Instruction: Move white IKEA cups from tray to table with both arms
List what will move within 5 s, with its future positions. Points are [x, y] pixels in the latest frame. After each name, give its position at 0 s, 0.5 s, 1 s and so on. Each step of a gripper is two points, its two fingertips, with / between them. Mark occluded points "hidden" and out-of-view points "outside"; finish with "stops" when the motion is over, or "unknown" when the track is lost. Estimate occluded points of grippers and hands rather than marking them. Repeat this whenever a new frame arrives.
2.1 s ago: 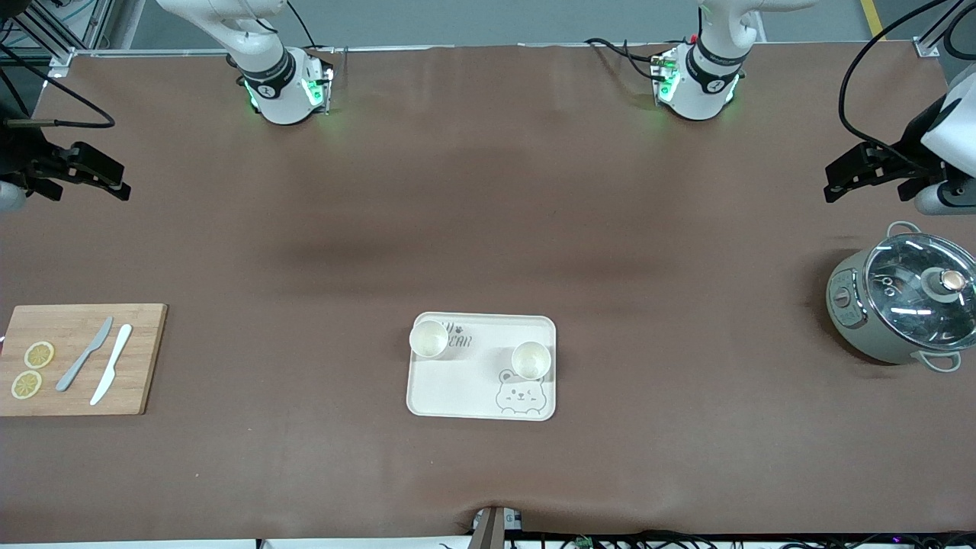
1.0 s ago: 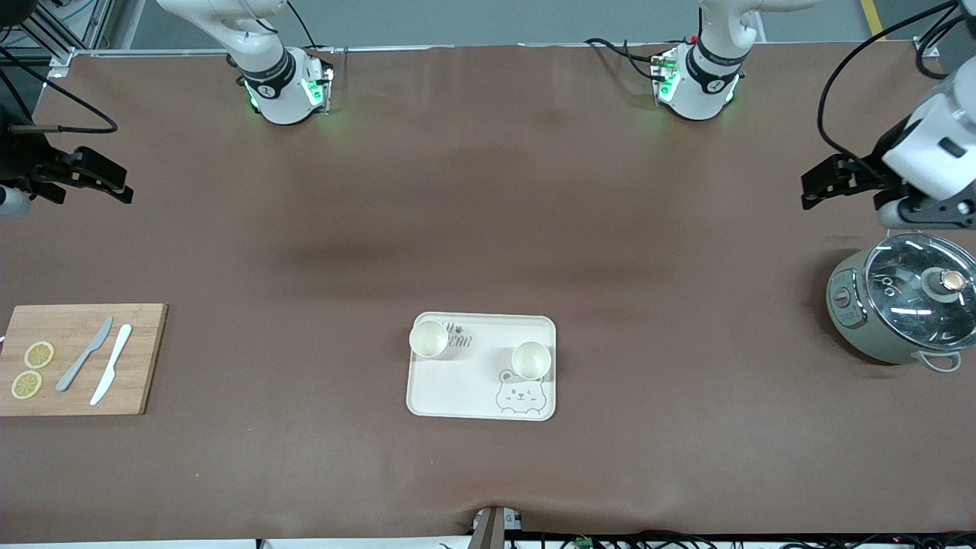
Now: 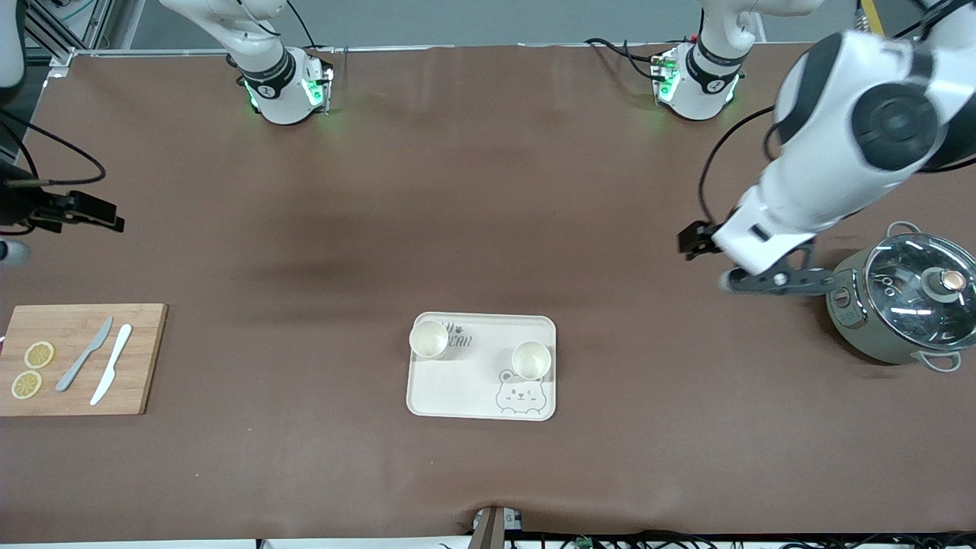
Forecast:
white cup: [430, 339] [430, 339] [430, 339] [430, 339] [430, 339] [430, 339] [430, 339] [430, 339] [427, 347] [411, 340] [348, 314]
white cup: [531, 360] [531, 360] [531, 360] [531, 360] [531, 360] [534, 356] [534, 356] [575, 351] [651, 343] [706, 336] [718, 330]
robot's left gripper: [689, 255]/[747, 257] [620, 277]/[673, 274] [585, 304]/[633, 299] [546, 326]/[588, 319] [540, 349]/[572, 343] [543, 358]/[557, 355] [543, 359]/[544, 359] [582, 348]/[584, 348] [674, 340]/[675, 340] [726, 337]/[727, 336] [730, 328]/[731, 327]
robot's right gripper: [64, 228]/[121, 227] [115, 273]/[165, 271] [167, 293]/[215, 296] [219, 311]/[259, 321] [308, 317]/[340, 340] [362, 315]/[389, 344] [391, 318]/[417, 346] [408, 324]/[422, 338] [416, 333]/[416, 333] [410, 329]/[411, 329] [324, 307]/[325, 307]

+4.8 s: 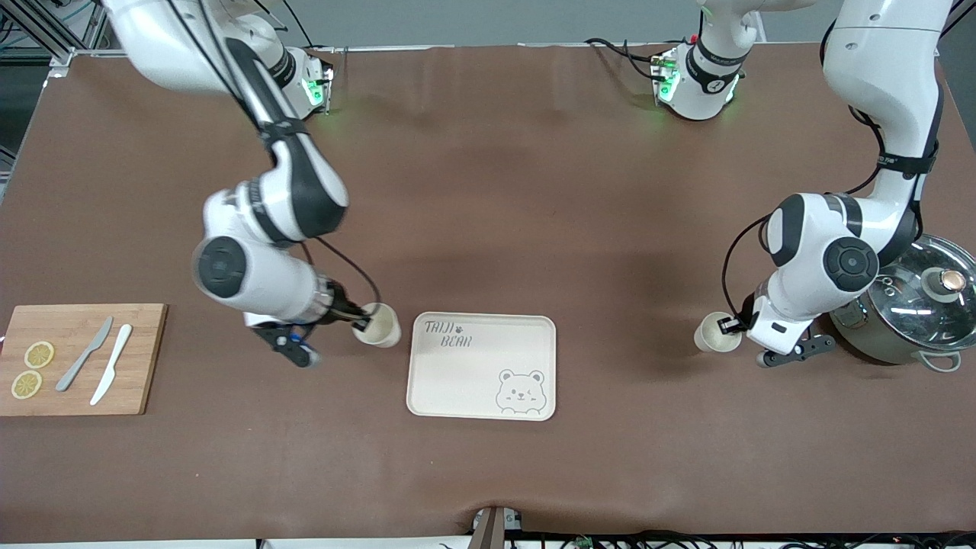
white cup: [378, 325] [290, 291] [244, 281] [221, 279] stops
robot's left gripper: [731, 331]/[733, 331] [730, 324]/[732, 323] [724, 327]/[746, 320] [753, 322]/[798, 311] [814, 296]/[868, 285] [862, 263]/[924, 249] [870, 240]/[936, 227] [854, 203]/[922, 193] [864, 185]/[933, 174] [854, 194]/[921, 185] [845, 197]/[912, 189]
robot's right gripper: [359, 314]/[359, 314] [268, 284]/[269, 284] [219, 278]/[220, 278] [197, 278]/[198, 278] [198, 278]/[200, 278] [183, 272]/[212, 269] [139, 291]/[182, 285] [67, 298]/[124, 288] [60, 240]/[125, 234] [46, 183]/[115, 180] [46, 155]/[114, 153]

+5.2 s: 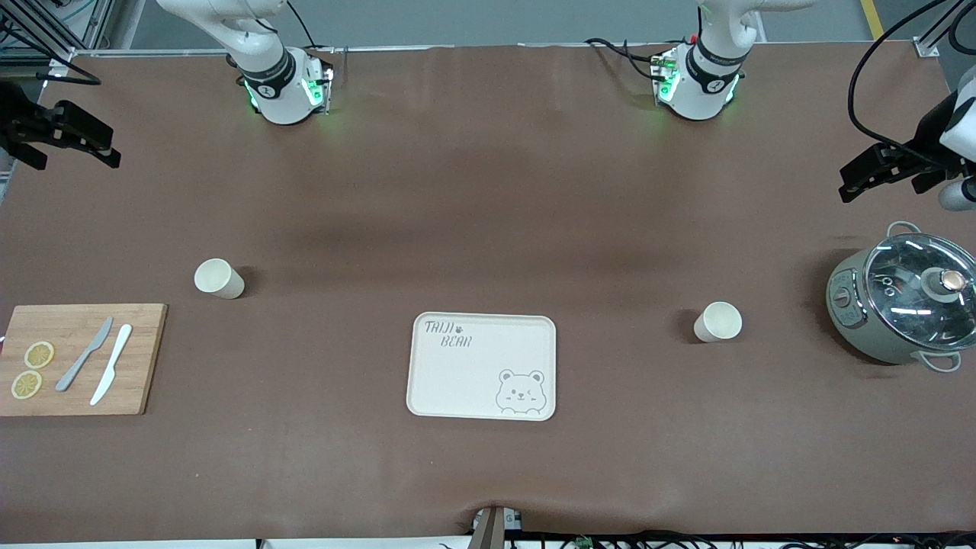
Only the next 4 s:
robot's left gripper: [845, 197]/[912, 189] [841, 196]/[908, 190] [838, 195]/[902, 191] [839, 192]/[903, 187] [845, 186]/[911, 181] [860, 175]/[926, 169] [854, 178]/[920, 173] [839, 185]/[902, 180] unknown
robot's right gripper: [49, 163]/[117, 161] [45, 165]/[113, 163] [40, 170]/[109, 169] [41, 176]/[109, 174] [33, 190]/[103, 189] stops

